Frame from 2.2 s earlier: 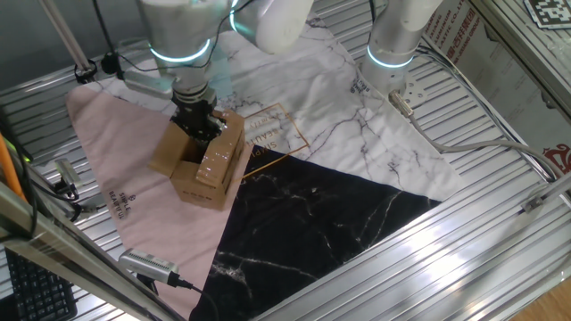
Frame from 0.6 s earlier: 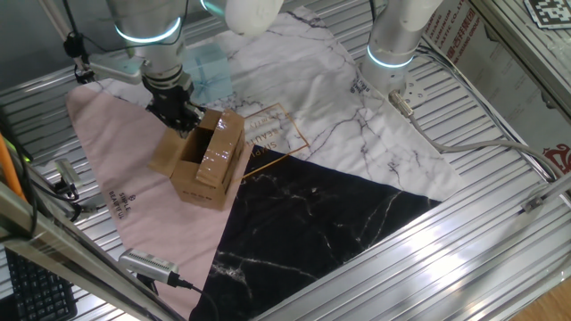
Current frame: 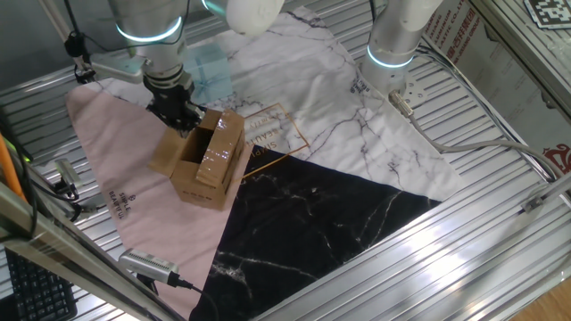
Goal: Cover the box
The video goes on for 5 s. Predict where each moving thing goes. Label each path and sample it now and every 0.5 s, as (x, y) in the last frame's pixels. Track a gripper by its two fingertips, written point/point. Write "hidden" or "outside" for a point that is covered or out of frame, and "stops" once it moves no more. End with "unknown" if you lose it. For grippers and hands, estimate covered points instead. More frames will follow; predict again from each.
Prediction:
gripper: (184, 135)/(184, 135) (185, 135)/(185, 135) (184, 135)/(184, 135) (184, 135)/(184, 135) (184, 135)/(184, 135) (182, 135)/(182, 135) (161, 131)/(161, 131) (155, 123)/(155, 123) (153, 127)/(153, 127) stops

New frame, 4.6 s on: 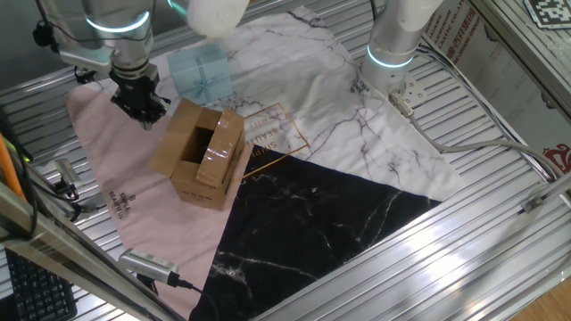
gripper: (149, 128)/(149, 128) (149, 130)/(149, 130) (152, 132)/(152, 132) (157, 132)/(157, 132) (160, 135)/(160, 135) (162, 134)/(162, 134) (165, 133)/(165, 133) (169, 132)/(169, 132) (174, 135)/(174, 135) (183, 136)/(183, 136) (190, 141)/(190, 141)

